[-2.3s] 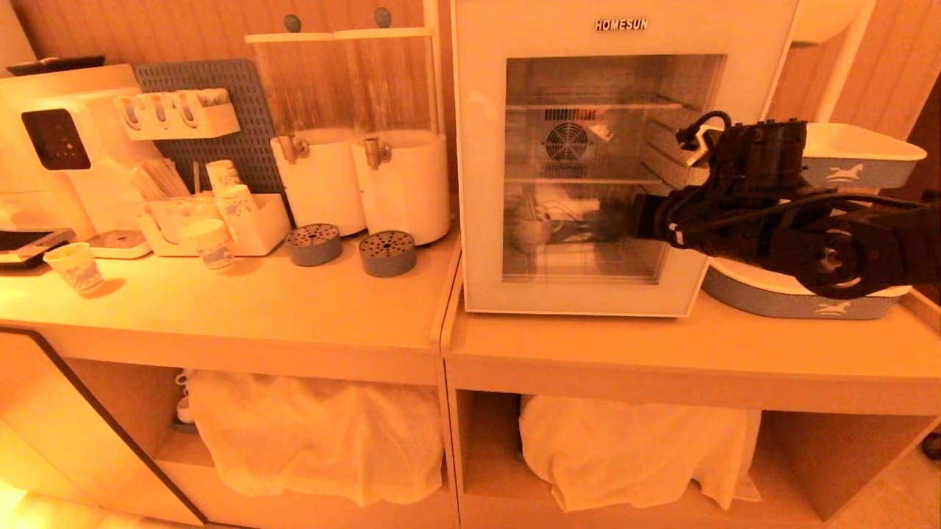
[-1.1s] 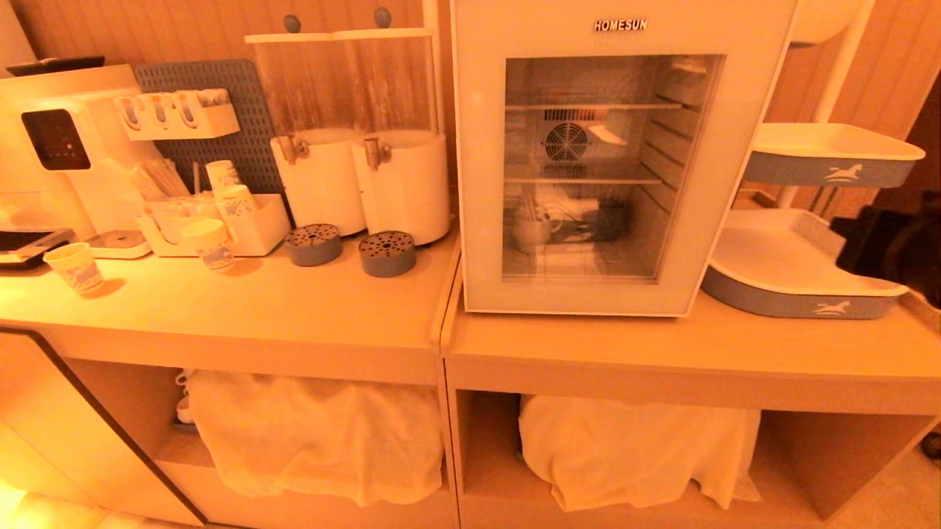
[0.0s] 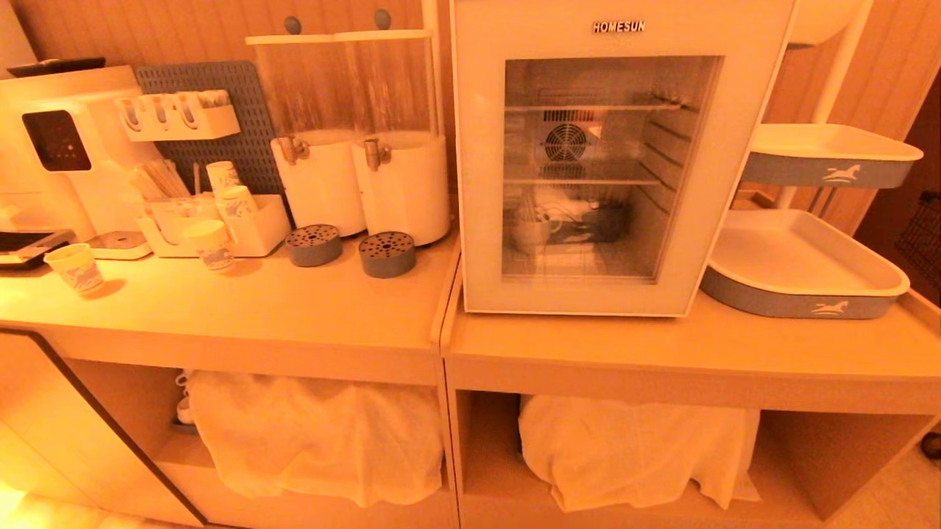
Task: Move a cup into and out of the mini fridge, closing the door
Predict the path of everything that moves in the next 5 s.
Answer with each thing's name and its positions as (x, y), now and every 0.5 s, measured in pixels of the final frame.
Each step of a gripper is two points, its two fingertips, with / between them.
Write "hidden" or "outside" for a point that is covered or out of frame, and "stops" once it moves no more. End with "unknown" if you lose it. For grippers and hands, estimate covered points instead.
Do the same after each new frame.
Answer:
mini fridge glass door: (600, 165) (600, 165) (600, 165) (600, 165) (600, 165) (600, 165) (602, 165) (579, 165) (559, 169) (565, 173) (570, 175)

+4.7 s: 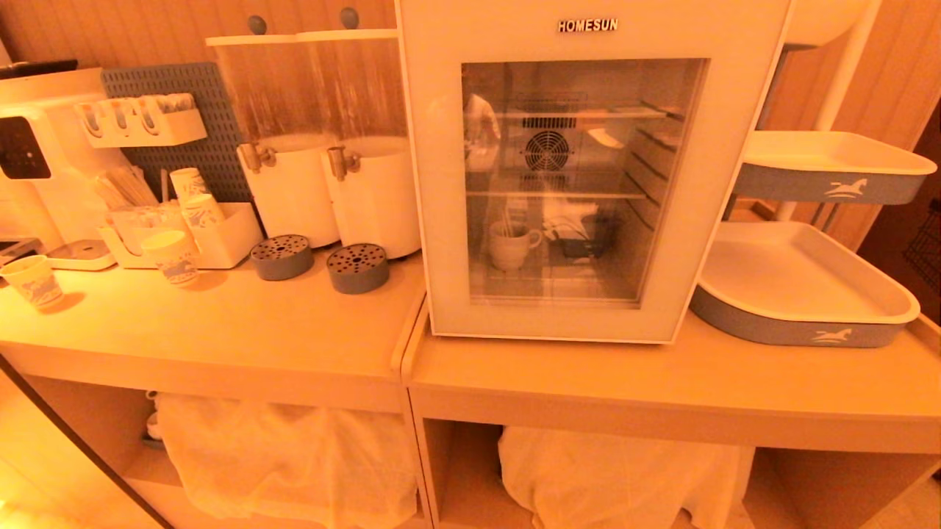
robot's left gripper: outside outside outside outside (247, 124)/(248, 122) (302, 183)/(302, 183) (334, 198)/(332, 208) (385, 206)/(379, 232) (404, 203)/(397, 228) (417, 207)/(413, 233) (427, 212)/(426, 239)

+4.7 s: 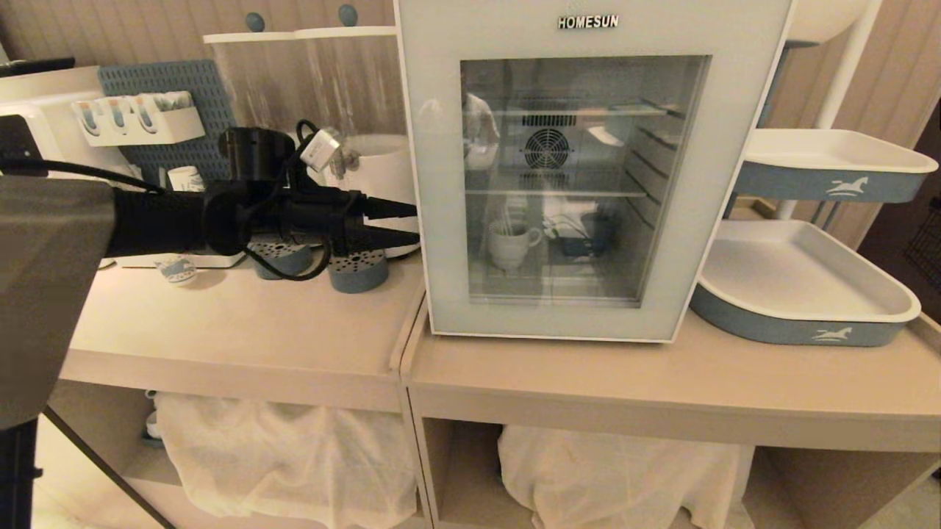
mini fridge glass door: (570, 175) (570, 175) (574, 178) (580, 188) (606, 216) (626, 229) (647, 242) (651, 244) (669, 249) (750, 260) (827, 264)
robot's left gripper: (421, 209)/(419, 236) (430, 212)/(429, 238) (431, 211)/(426, 237) (423, 218)/(410, 254) (412, 212)/(362, 299) (377, 246)/outside (440, 259)/(402, 404) (531, 288)/(553, 385) (568, 320)/(600, 420) (680, 383)/outside (744, 438)/outside

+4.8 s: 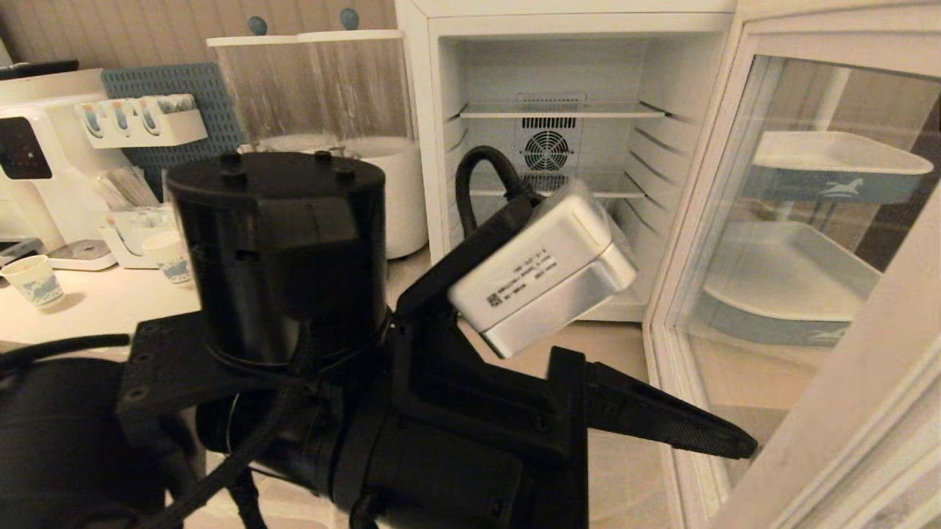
mini fridge glass door: (826, 264) (828, 264) (829, 264) (829, 264) (829, 264) (829, 264) (829, 264) (816, 257) (785, 240) (769, 232) (769, 232)
robot's left gripper: (757, 441)/outside (528, 357)/(617, 463) (334, 337)/(390, 371) (176, 378)/(180, 379) outside outside outside stops

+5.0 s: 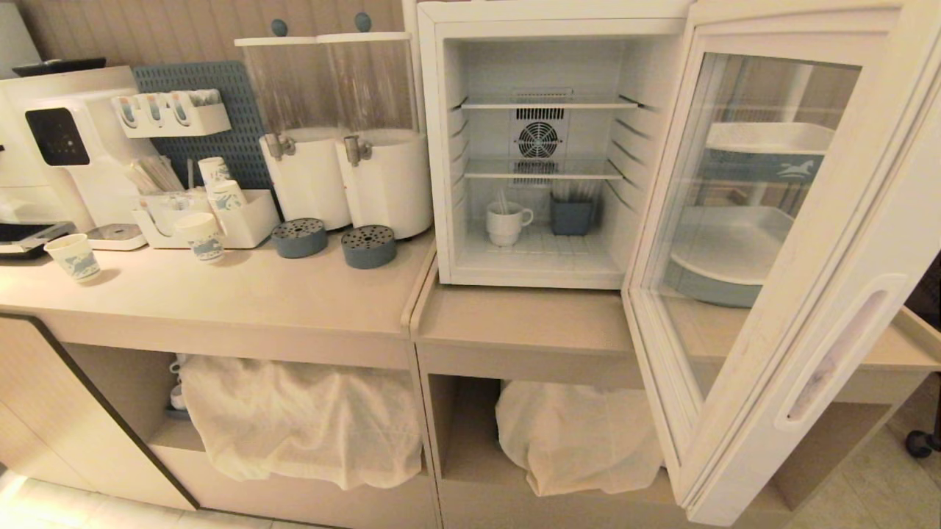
mini fridge glass door: (769, 232) (813, 232) (857, 231) (894, 231) (918, 236) (924, 259) (926, 287) (927, 315) (932, 347) (935, 364) (935, 364)

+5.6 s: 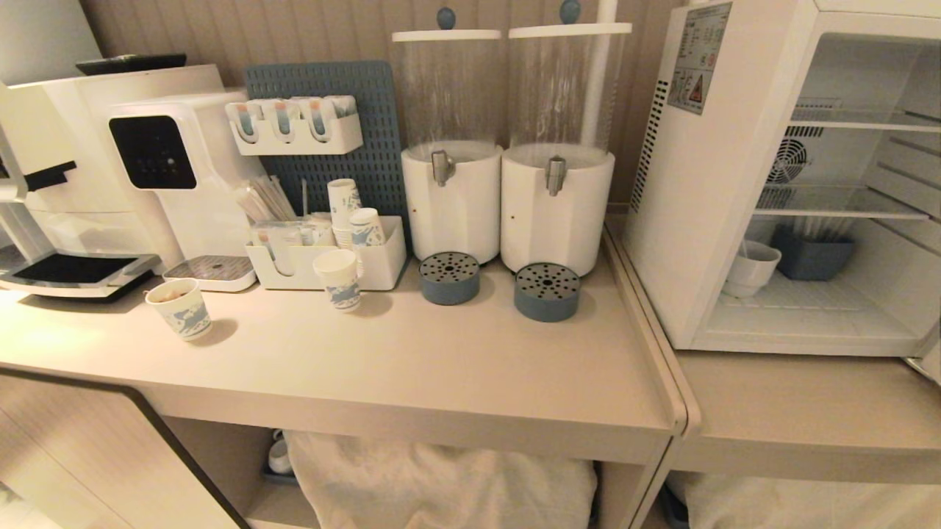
robot's right gripper: outside (829, 344)/(831, 344) (793, 319)/(795, 319) (788, 305)/(789, 305) (756, 310)/(775, 308) (745, 304)/(778, 298) (730, 297)/(770, 288) (721, 290)/(763, 281) (713, 289)/(754, 279) stops

